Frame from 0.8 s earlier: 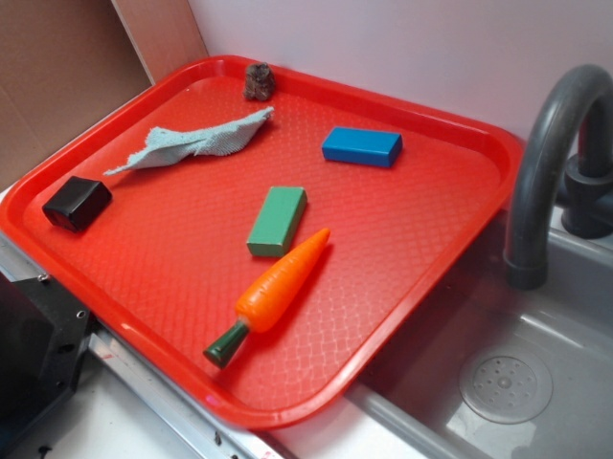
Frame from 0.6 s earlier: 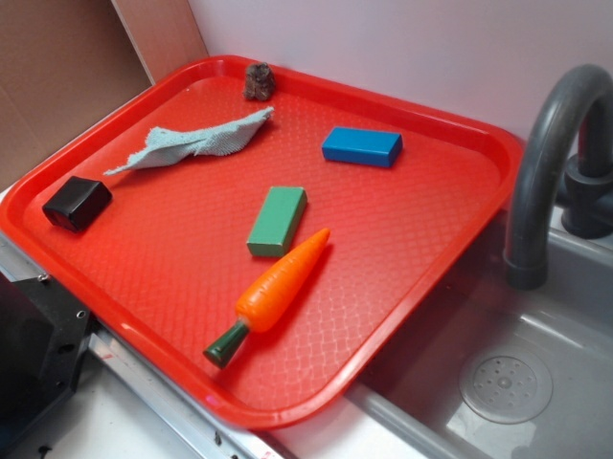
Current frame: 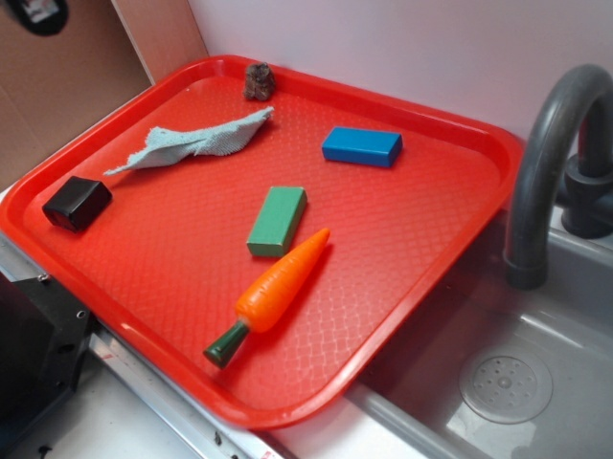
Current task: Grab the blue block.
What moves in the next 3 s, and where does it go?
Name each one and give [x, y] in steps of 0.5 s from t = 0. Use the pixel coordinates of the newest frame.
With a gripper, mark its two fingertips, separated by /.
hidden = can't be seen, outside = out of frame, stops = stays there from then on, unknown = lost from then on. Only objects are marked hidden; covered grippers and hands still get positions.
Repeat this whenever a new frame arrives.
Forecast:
blue block: [362, 146] [362, 146] [362, 146] [362, 146] [362, 146] [368, 152] [374, 157]
robot's right gripper: outside/[58, 20] [174, 1]/[173, 37] [260, 23]/[254, 71] [327, 54]/[316, 98] [346, 95]/[330, 138] [365, 128]/[348, 169] [394, 161]/[378, 196]

